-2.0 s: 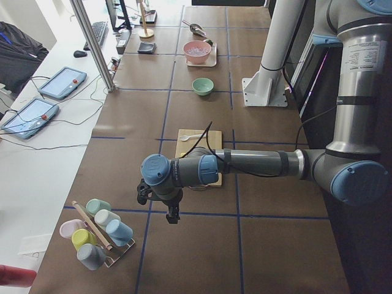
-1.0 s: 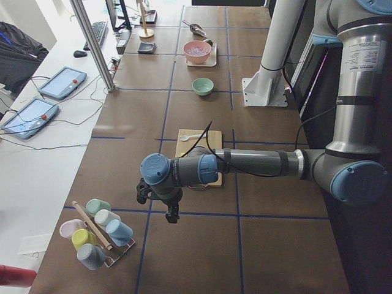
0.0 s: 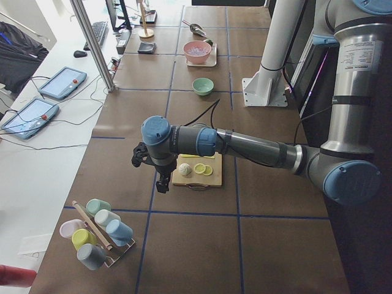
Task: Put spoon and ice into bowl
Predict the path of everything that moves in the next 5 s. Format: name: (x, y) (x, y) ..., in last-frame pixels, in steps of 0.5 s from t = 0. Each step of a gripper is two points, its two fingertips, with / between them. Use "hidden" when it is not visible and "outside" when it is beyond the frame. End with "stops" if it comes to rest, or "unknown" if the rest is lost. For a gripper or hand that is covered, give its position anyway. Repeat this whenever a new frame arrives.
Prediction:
white plastic spoon: hidden hidden hidden (194, 137) (194, 137) (194, 137) (194, 137) (194, 137) (194, 137) (195, 135) (196, 122)
robot's left gripper: (166, 189)/(174, 169) (161, 177)/(170, 159) (172, 156)/(175, 139) (185, 144)/(183, 130) (192, 138)/(189, 126) (193, 140)/(190, 129) (193, 143)/(190, 131) (193, 143)/(190, 133) (193, 142)/(191, 135) (192, 139)/(192, 137) (197, 128)/(197, 126)

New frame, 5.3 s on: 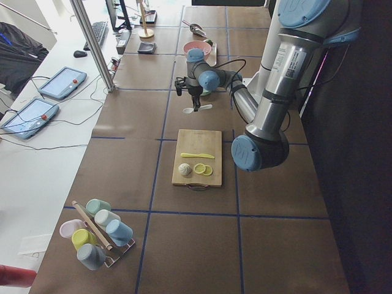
white plastic spoon: (197, 108) (200, 98) (202, 88) (205, 80) (206, 82) (208, 84) stops
robot's left gripper: (196, 111)/(196, 109) (202, 88)/(202, 86) (205, 80)/(205, 78) (204, 83)/(204, 81) (205, 85)/(205, 77) (199, 86)/(200, 77) (192, 96)/(195, 86) (187, 105)/(191, 94) (182, 115)/(187, 104) (180, 119)/(185, 107) (180, 120)/(185, 108)
robot's right gripper: outside (195, 0)/outside (193, 3)/(194, 0) (193, 5)/(194, 2) (191, 8)/(192, 5) (189, 17)/(191, 14) (191, 34)/(192, 29) (195, 43)/(194, 36) (196, 46)/(194, 40) (198, 50)/(196, 44) (198, 51)/(197, 46)

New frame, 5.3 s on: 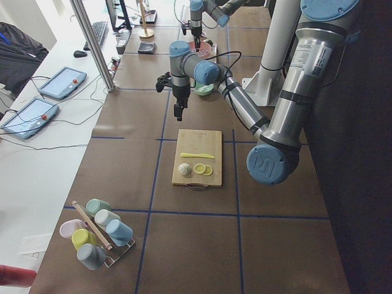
clear ice cube: (198, 51) (199, 54) (201, 57) (203, 60) (203, 65) (202, 70) (202, 75) (202, 82) (201, 89) stops
robot's left gripper: (180, 121)/(185, 109) (180, 120)/(186, 108) (176, 133)/(184, 120) (170, 168)/(180, 152) (177, 190)/(186, 171) (181, 204)/(191, 185) (181, 208)/(191, 188) (183, 213)/(191, 193) (180, 222)/(187, 200) (178, 222)/(181, 199) (180, 218)/(181, 195)
robot's right gripper: (198, 50)/(197, 47) (198, 48)/(197, 46) (196, 45)/(196, 44) (202, 58)/(202, 56) (205, 70)/(205, 68) (203, 76)/(203, 74) (203, 76)/(202, 70) (197, 63)/(197, 55) (190, 40)/(189, 34) (186, 18)/(183, 12) (189, 5)/outside

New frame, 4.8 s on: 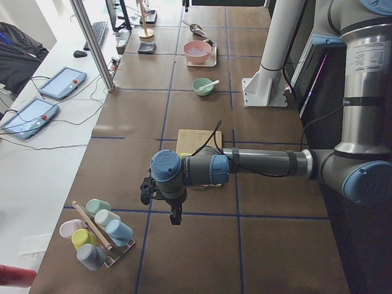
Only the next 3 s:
robot's right gripper: (187, 11)/(185, 5) outside outside stops

